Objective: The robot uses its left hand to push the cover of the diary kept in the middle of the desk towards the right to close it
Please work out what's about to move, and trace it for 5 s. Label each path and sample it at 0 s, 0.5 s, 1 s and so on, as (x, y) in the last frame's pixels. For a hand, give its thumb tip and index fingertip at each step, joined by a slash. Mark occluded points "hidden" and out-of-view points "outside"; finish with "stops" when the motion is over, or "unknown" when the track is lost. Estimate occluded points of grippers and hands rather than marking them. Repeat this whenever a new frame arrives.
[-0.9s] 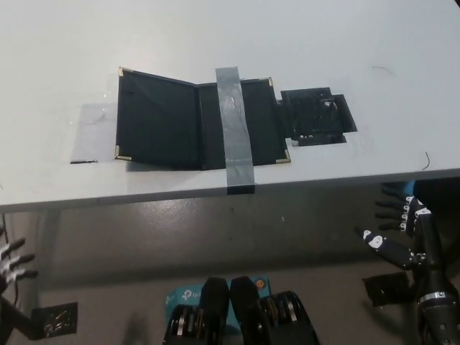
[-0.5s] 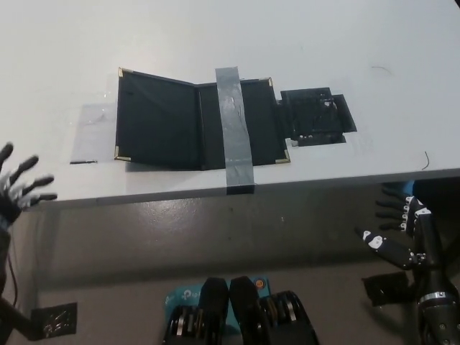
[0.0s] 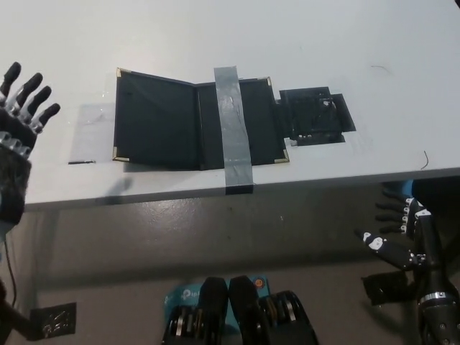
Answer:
black diary with gold corners: (200, 122) (200, 122) (200, 122) (200, 122) (204, 122) (210, 122) (210, 118) (220, 114) (245, 114) (250, 112) (252, 120)
left robot hand: (0, 83)/(17, 65) (1, 91)/(33, 90) (9, 107)/(59, 111) (21, 120)/(64, 127) (32, 121)/(72, 129) (45, 125)/(87, 129) (105, 133)/(145, 136) (134, 132)/(173, 137) (194, 113)/(200, 121) (254, 130)/(221, 117) (285, 169)/(252, 124)
right robot hand: (356, 231)/(380, 230) (358, 230)/(382, 229) (359, 225)/(381, 225) (358, 222)/(380, 223) (356, 216)/(378, 218) (357, 215)/(378, 216) (355, 214)/(377, 214) (354, 216)/(377, 216) (352, 223)/(374, 223) (347, 229)/(367, 230) (334, 234)/(347, 232)

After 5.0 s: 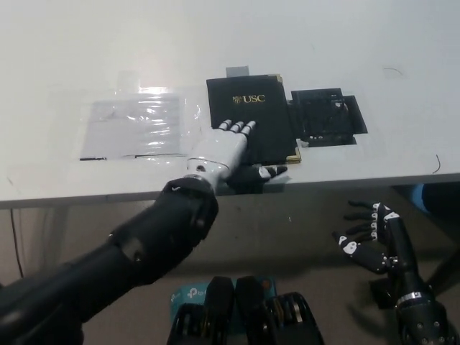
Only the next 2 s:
black diary with gold corners: (252, 120) (256, 120) (252, 119) (238, 121) (238, 121)
left robot hand: (285, 169)/(252, 124) (257, 201)/(270, 147) (277, 198)/(262, 148) (290, 169)/(264, 144) (156, 249)/(167, 219)
right robot hand: (334, 234)/(347, 232) (323, 239)/(336, 238) (324, 241)/(337, 240) (326, 249)/(339, 246) (326, 251)/(339, 247)

